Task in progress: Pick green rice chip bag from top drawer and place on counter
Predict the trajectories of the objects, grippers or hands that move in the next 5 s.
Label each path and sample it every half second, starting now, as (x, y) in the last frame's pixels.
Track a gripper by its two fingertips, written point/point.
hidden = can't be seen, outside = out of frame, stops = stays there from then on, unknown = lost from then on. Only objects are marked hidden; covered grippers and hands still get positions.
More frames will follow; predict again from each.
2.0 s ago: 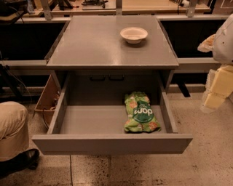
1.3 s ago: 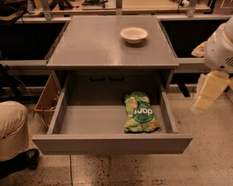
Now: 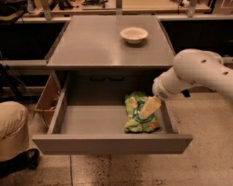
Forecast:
green rice chip bag: (141, 113) (141, 113) (141, 113) (141, 113) (141, 113) (140, 112) (139, 112) (139, 110) (138, 107) (139, 101) (146, 88)
robot gripper: (141, 117)/(153, 81) (139, 119)/(150, 88) (135, 121)/(148, 94) (132, 122)/(145, 98) (130, 122)/(144, 101) (130, 120)/(141, 104) (131, 117)/(137, 108) (132, 113)/(136, 107) (131, 110)/(135, 103) (133, 103)/(137, 95) (140, 90)/(145, 82)

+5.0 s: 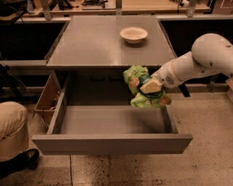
green rice chip bag: (146, 88) (149, 80) (146, 73) (139, 64) (131, 47) (125, 36) (123, 33) (116, 35) (109, 39) (103, 42) (100, 45)
robot gripper: (140, 90)/(145, 82) (143, 83)/(148, 74) (141, 76)/(145, 68) (134, 67)/(138, 58) (126, 50)/(130, 41) (121, 40)/(125, 30) (119, 36)/(123, 27) (112, 39)/(116, 29) (105, 42)/(109, 33) (99, 45)/(104, 37) (96, 47)/(101, 39)

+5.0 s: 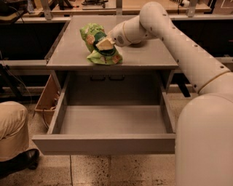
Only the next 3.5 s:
robot gripper: (96, 47)/(101, 39) (94, 47)/(100, 38) (92, 50)/(101, 35) (92, 53)/(107, 28) (95, 50)/(111, 23) (111, 49)/(127, 21) (127, 48)/(142, 19) (145, 46)/(159, 17)

